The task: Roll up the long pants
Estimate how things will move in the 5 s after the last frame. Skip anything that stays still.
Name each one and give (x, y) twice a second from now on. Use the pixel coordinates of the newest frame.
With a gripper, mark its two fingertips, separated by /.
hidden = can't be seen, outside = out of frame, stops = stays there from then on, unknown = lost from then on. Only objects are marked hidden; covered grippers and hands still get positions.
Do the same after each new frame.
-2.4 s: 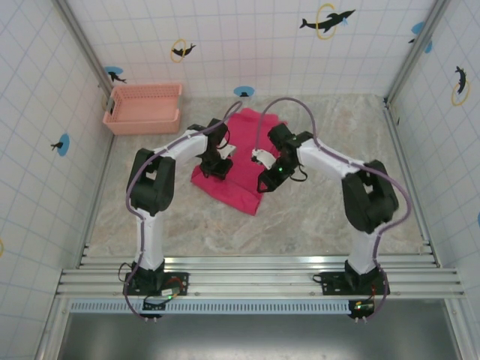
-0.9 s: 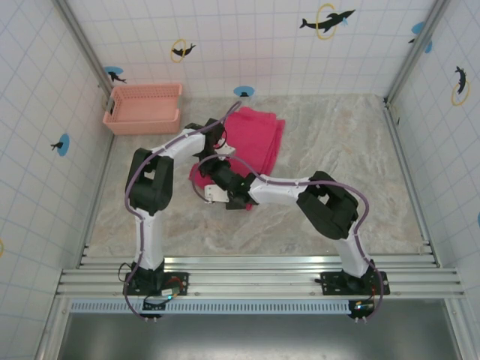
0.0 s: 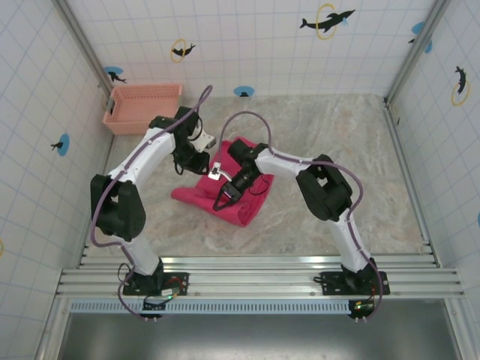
magenta long pants: (227, 184) (234, 180) (233, 178) (233, 178) (237, 174) (239, 173) (240, 169) (239, 166) (233, 168) (221, 182) (214, 185)
robot's left gripper: (200, 170)/(207, 173) (202, 176)/(209, 179) (219, 192)/(219, 192) (214, 193)/(214, 193) (220, 187)/(220, 187) (220, 187)/(220, 187) (220, 187)/(220, 187) (222, 186)/(222, 186) (222, 184)/(222, 184) (207, 171)/(213, 174) (202, 173)/(209, 176)
robot's right gripper: (215, 208)/(216, 208) (229, 199)/(231, 200) (227, 197)/(228, 197) (228, 197)/(229, 197) (237, 194)/(243, 191) (229, 222)/(235, 202) (229, 222)/(233, 202) (237, 202)/(241, 192) (239, 200)/(240, 196) (224, 221)/(225, 219) (224, 194)/(226, 194)

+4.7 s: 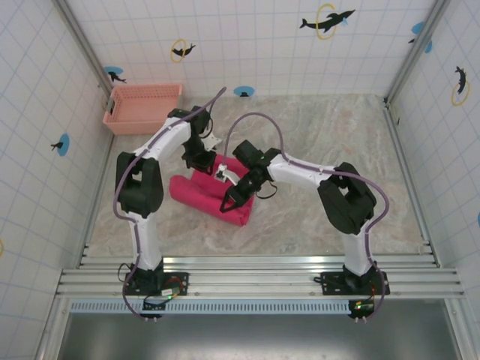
magenta long pants: (215, 190) (214, 182) (218, 175) (221, 173) (223, 171) (225, 169) (226, 167) (226, 164) (223, 164) (213, 180) (207, 191)
robot's left gripper: (204, 172)/(210, 174) (197, 169)/(204, 172) (193, 166)/(201, 169) (205, 168)/(212, 171) (206, 168)/(213, 171) (206, 168)/(213, 171) (207, 168)/(213, 171) (208, 168)/(215, 171) (209, 166)/(216, 168) (202, 160)/(216, 164) (189, 157)/(204, 162)
robot's right gripper: (222, 211)/(223, 210) (226, 192)/(227, 192) (227, 187)/(229, 188) (226, 185)/(228, 186) (226, 191)/(239, 184) (222, 208)/(233, 189) (219, 210)/(226, 190) (226, 202)/(232, 183) (233, 184)/(235, 179) (216, 201)/(218, 198) (207, 202)/(210, 203)

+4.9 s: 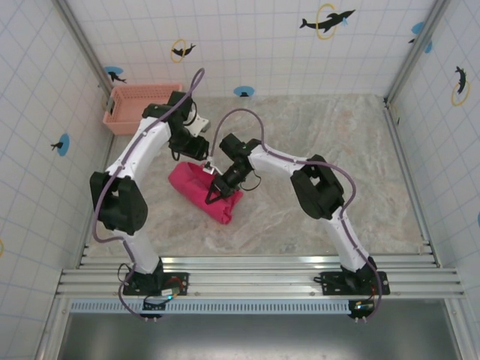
magenta long pants: (205, 192) (211, 186) (211, 184) (210, 184) (211, 183) (212, 183) (212, 183) (206, 184) (199, 184) (193, 179) (185, 161)
robot's left gripper: (192, 152)/(207, 158) (183, 174)/(197, 179) (187, 170)/(201, 175) (193, 170)/(205, 176) (194, 170)/(206, 176) (194, 170)/(206, 177) (194, 170)/(206, 177) (192, 171)/(203, 179) (185, 170)/(197, 178) (192, 157)/(206, 163) (167, 115)/(185, 117)
robot's right gripper: (208, 203)/(210, 203) (214, 190)/(216, 191) (215, 188)/(217, 190) (219, 183)/(226, 188) (235, 174)/(249, 176) (229, 184)/(243, 184) (231, 174)/(243, 177) (211, 185)/(224, 187) (202, 187)/(208, 189) (201, 185)/(202, 185) (194, 178)/(196, 178)

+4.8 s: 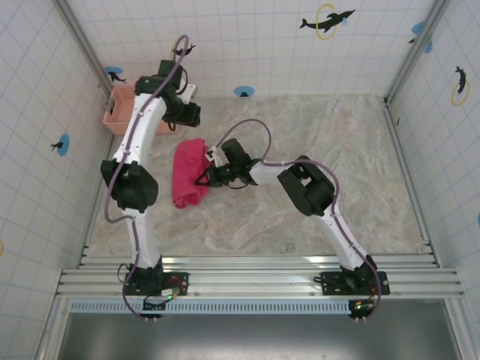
magenta long pants: (191, 173) (176, 143) (167, 115) (179, 95) (189, 79) (190, 80) (189, 83) (190, 86) (183, 81) (171, 69) (159, 75)
robot's left gripper: (183, 121)/(199, 124) (162, 128)/(181, 128) (131, 122)/(149, 118) (154, 140)/(175, 129) (155, 146)/(168, 129) (161, 114)/(164, 98) (179, 111)/(181, 96) (183, 106)/(184, 91) (182, 92)/(182, 89) (172, 83)/(171, 78) (139, 83)/(137, 78)
robot's right gripper: (196, 182)/(198, 183) (186, 161)/(188, 162) (166, 120)/(167, 120) (179, 112)/(180, 112) (190, 90)/(190, 91) (189, 91)/(189, 92) (186, 98)/(187, 98) (187, 98)/(187, 99) (189, 97)/(189, 98) (206, 130)/(213, 137) (229, 146)/(239, 149)

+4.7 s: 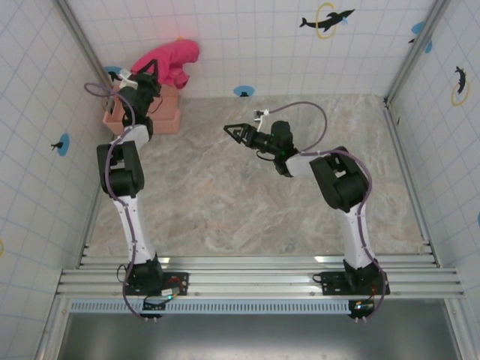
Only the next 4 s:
magenta long pants: (167, 64) (155, 82) (143, 101) (137, 109) (136, 111) stops
robot's left gripper: (158, 66)/(156, 61) (119, 100)/(116, 96) (130, 117)/(117, 102) (128, 117)/(116, 95) (136, 150)/(134, 126) (122, 167)/(138, 151) (153, 169)/(176, 169) (171, 163)/(195, 172) (170, 162)/(193, 171)
robot's right gripper: (225, 127)/(233, 132) (228, 147)/(238, 150) (226, 148)/(236, 151) (221, 155)/(232, 157) (221, 154)/(233, 155) (239, 161)/(256, 163) (302, 160)/(327, 158) (314, 162)/(340, 156) (316, 172)/(341, 166)

